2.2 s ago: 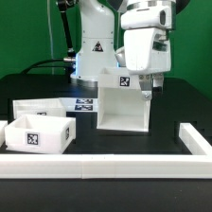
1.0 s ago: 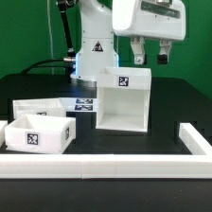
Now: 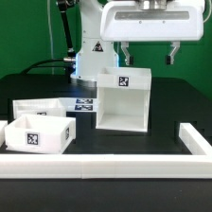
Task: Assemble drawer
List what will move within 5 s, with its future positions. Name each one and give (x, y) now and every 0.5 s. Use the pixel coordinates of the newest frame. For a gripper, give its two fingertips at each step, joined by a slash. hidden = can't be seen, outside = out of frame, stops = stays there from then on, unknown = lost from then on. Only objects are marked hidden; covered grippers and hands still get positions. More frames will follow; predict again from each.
white drawer housing: (124, 99) (124, 99) (124, 99) (125, 100) (127, 100) (127, 102) (129, 108) (132, 117) (132, 118) (135, 116) (142, 114)
gripper: (134, 64)/(166, 64) (133, 65)/(164, 65) (131, 79)/(160, 78) (142, 80)/(161, 79) (151, 80)/(153, 80) (151, 80)/(153, 80) (155, 87)/(157, 87) (161, 95)/(163, 95) (162, 95)/(165, 94) (166, 93)/(168, 93) (169, 91)/(171, 91)

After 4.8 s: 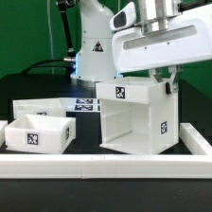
white drawer housing: (139, 115) (147, 114) (156, 115) (167, 119) (174, 122) stops
gripper: (167, 92)/(169, 92) (171, 90)/(173, 90) (168, 95)/(168, 95) (181, 99)/(182, 99) (192, 103)/(193, 103) (189, 103)/(196, 104) (174, 93)/(195, 92) (149, 65)/(175, 59) (132, 70)/(166, 64) (98, 79)/(135, 72) (76, 92)/(113, 87)

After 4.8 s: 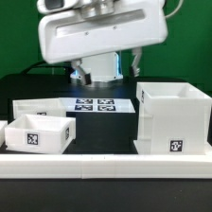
white drawer with knob: (40, 133) (40, 133) (40, 133) (40, 133) (40, 133) (40, 133) (36, 133) (39, 131) (46, 127) (53, 122) (63, 126)
gripper: (94, 81)/(132, 75) (53, 105)/(87, 102) (47, 109)/(82, 107) (44, 126)/(76, 126) (48, 135)/(80, 136) (50, 136)/(76, 137) (63, 137)/(65, 137) (65, 135)/(67, 135) (73, 117)/(75, 117) (73, 120)/(75, 120) (77, 122)/(79, 121)

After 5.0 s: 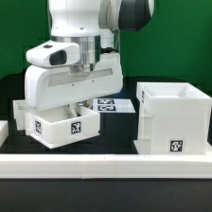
white drawer with knob: (63, 126) (74, 127) (82, 128) (90, 130) (100, 136) (111, 139) (123, 141) (127, 142) (128, 142) stops
gripper: (77, 122)/(79, 121) (76, 123)/(77, 122) (74, 123)/(74, 122) (79, 124)/(79, 123) (89, 130)/(89, 129) (96, 135)/(95, 134) (105, 137)/(104, 136) (108, 137)/(108, 137) (111, 138)/(110, 137) (113, 139)/(113, 139) (114, 140)/(113, 139)

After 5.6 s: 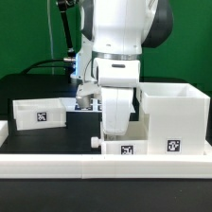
white drawer with knob: (126, 143) (128, 143) (128, 143) (128, 144) (128, 144) (128, 144) (128, 144) (128, 144) (129, 144) (137, 144) (145, 143)
gripper: (111, 140)/(111, 139) (111, 141)/(111, 140) (112, 141)/(112, 140) (115, 142)/(113, 134) (115, 121)/(112, 112) (78, 118)/(78, 108) (61, 129)/(58, 117) (81, 145)/(74, 131) (82, 147)/(76, 132) (100, 147)/(90, 133) (115, 146)/(101, 132)

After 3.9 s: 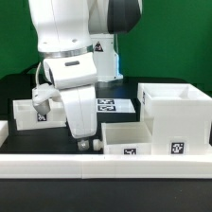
white drawer with knob: (128, 144) (136, 144) (144, 144) (152, 143) (157, 143) (162, 143) (164, 143) stops
gripper: (82, 146)/(76, 132) (96, 148)/(86, 134) (116, 146)/(102, 132) (122, 148)/(107, 133) (137, 149)/(121, 133) (122, 147)/(107, 132) (86, 115)/(78, 106) (78, 109)/(74, 102) (58, 98)/(60, 94) (52, 99)/(61, 95) (41, 99)/(64, 97)

